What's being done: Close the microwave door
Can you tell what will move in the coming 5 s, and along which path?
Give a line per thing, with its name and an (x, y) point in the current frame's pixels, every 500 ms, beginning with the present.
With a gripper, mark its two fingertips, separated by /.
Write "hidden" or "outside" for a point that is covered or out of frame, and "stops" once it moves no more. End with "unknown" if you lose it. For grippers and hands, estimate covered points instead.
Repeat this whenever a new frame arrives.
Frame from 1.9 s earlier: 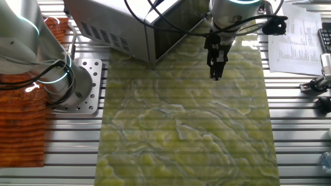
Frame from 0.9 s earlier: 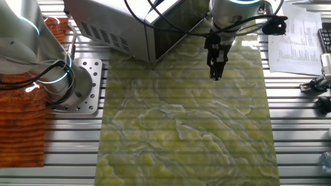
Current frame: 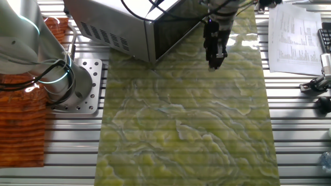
gripper: (209, 58)/(212, 71) (213, 61)/(213, 62) (218, 51)/(218, 51) (223, 41)/(223, 41) stops

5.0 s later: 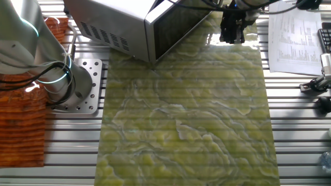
gripper: (221, 40)/(221, 40) (221, 40)/(221, 40) (225, 39)/(225, 39) (233, 33)/(233, 33) (229, 31)/(229, 31) (230, 30)/(230, 30) (230, 30)/(230, 30) (229, 26)/(229, 26) (222, 14)/(222, 14) (218, 8)/(218, 8) (217, 8)/(217, 8)

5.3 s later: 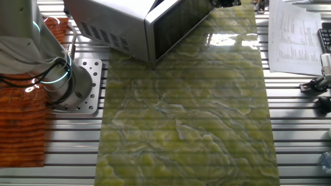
microwave door with dark glass: (181, 19) (181, 19) (181, 19) (176, 17) (172, 14) (172, 14) (172, 14) (172, 14) (172, 14) (167, 13) (167, 13)
gripper: (217, 8)/(217, 8) (216, 4)/(216, 4) outside outside outside outside outside outside outside outside outside

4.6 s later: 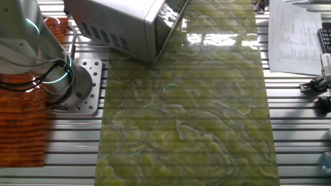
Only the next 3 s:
gripper: outside outside outside outside (202, 1)/(202, 1) stops

